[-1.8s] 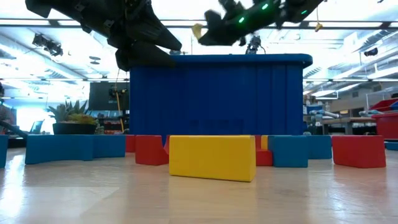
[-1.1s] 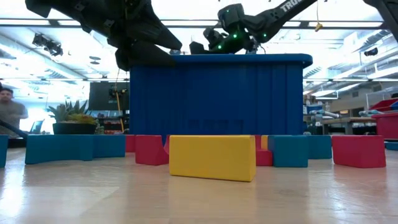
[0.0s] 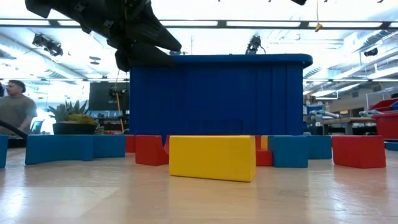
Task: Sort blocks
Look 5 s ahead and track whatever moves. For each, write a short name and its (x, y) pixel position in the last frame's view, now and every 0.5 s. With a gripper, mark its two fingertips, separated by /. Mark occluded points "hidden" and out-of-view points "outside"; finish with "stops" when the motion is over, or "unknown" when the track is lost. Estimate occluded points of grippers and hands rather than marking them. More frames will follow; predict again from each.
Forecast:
small yellow block: hidden hidden hidden hidden hidden hidden (251, 2) (216, 20) hidden hidden hidden
left gripper: (181, 49)/(175, 64) (181, 49)/(175, 64) (181, 49)/(175, 64) (181, 49)/(175, 64) (181, 49)/(175, 64) (181, 49)/(175, 64) (181, 49)/(175, 64) (181, 48)/(175, 64) (181, 48)/(175, 64) (182, 47)/(175, 63) (185, 38)/(179, 57)
right gripper: outside (388, 62)/(368, 49) (397, 96)/(397, 78) outside outside outside (245, 5)/(242, 1) (210, 26)/(215, 28) (200, 58)/(204, 56) (210, 50)/(200, 46) (227, 8)/(229, 3)

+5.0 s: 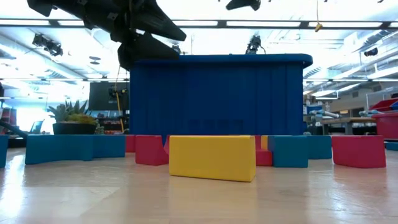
small yellow block: (272, 148) (272, 148) (272, 148) (273, 148) (274, 148) (274, 148) (274, 148) (274, 148) hidden hidden (302, 149)
left gripper: (185, 38)/(179, 57) (189, 26)/(183, 45) (168, 53)/(163, 66) (205, 88)/(199, 99) (235, 128)/(223, 130) (236, 124)/(221, 125) (241, 129)/(221, 130) (242, 138)/(222, 139) (236, 121)/(218, 119) (229, 53)/(207, 49) (210, 21)/(192, 16)
right gripper: (227, 8)/(229, 3) outside (267, 31)/(272, 27) (268, 52)/(276, 40) (280, 57)/(288, 46) (286, 52)/(294, 40) (285, 52)/(293, 39) (285, 52)/(293, 38) (285, 50)/(293, 37) (287, 49)/(295, 35) (284, 46)/(292, 30)

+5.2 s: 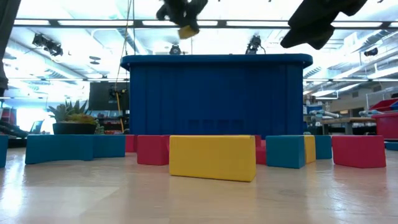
small yellow block: (302, 149) (302, 149) (302, 149) (302, 149) (302, 149) (304, 149) (292, 122) (274, 86) (213, 23) hidden hidden
left gripper: (197, 29)/(183, 26) (185, 60)/(170, 60) (192, 16)/(182, 20) outside outside (177, 13)/(167, 11) (175, 14)/(165, 12) (172, 16)/(163, 14) outside outside outside
right gripper: (281, 45)/(289, 26) (278, 47)/(285, 27) (278, 47)/(285, 28) (280, 46)/(290, 30) (326, 104)/(292, 100) (314, 144)/(280, 135) (296, 125)/(273, 115) (282, 88)/(269, 78) (211, 22)/(207, 18) (200, 48)/(200, 43) (202, 44)/(205, 40)

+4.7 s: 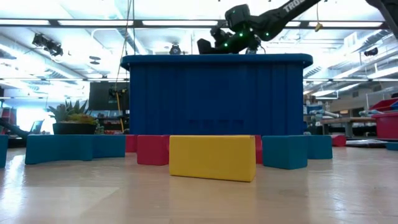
long yellow block: (212, 158) (212, 158) (212, 158) (212, 158) (212, 151) (210, 114) (208, 25) (202, 20) hidden hidden hidden
left gripper: outside outside outside (150, 5)/(145, 3) (150, 6)/(145, 4) (149, 7)/(144, 5) (149, 7)/(144, 6) (150, 9)/(145, 7) (159, 6)/(151, 17) (162, 4)/(153, 19) (164, 0)/(155, 17)
right gripper: (200, 64)/(203, 60) (204, 30)/(207, 27) (209, 11)/(214, 7) (216, 65)/(219, 54) (210, 125)/(204, 113) (207, 120)/(204, 109) (206, 30)/(204, 27) (197, 22)/(198, 19) (197, 57)/(201, 53) (210, 26)/(202, 16) outside

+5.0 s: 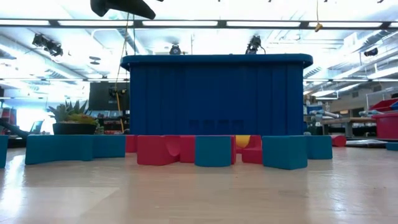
small yellow block: hidden hidden hidden hidden hidden (299, 123) (302, 144) hidden hidden hidden hidden
right gripper: outside outside (298, 121)/(315, 136) (294, 122)/(311, 130) (290, 123)/(306, 124) (286, 124)/(301, 118) (257, 40)/(254, 33) (284, 63)/(277, 56) (319, 107)/(301, 108) (302, 101)/(287, 100) (285, 96)/(274, 91)

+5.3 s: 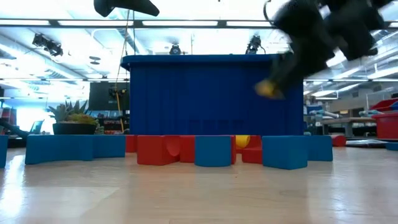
small yellow block: (269, 89) (210, 17) hidden hidden hidden hidden hidden hidden hidden hidden hidden
left gripper: (163, 0)/(159, 14) (166, 0)/(162, 11) (167, 0)/(162, 10) (167, 0)/(162, 10) (167, 0)/(163, 9) (169, 0)/(165, 6) (171, 0)/(167, 1) stops
right gripper: (275, 93)/(266, 85) (201, 16)/(200, 13) (195, 51)/(198, 47) (197, 66)/(199, 62) outside outside (261, 69)/(265, 57) (249, 118)/(256, 112) (239, 133)/(246, 130) (237, 141)/(246, 141) (239, 142)/(250, 144)

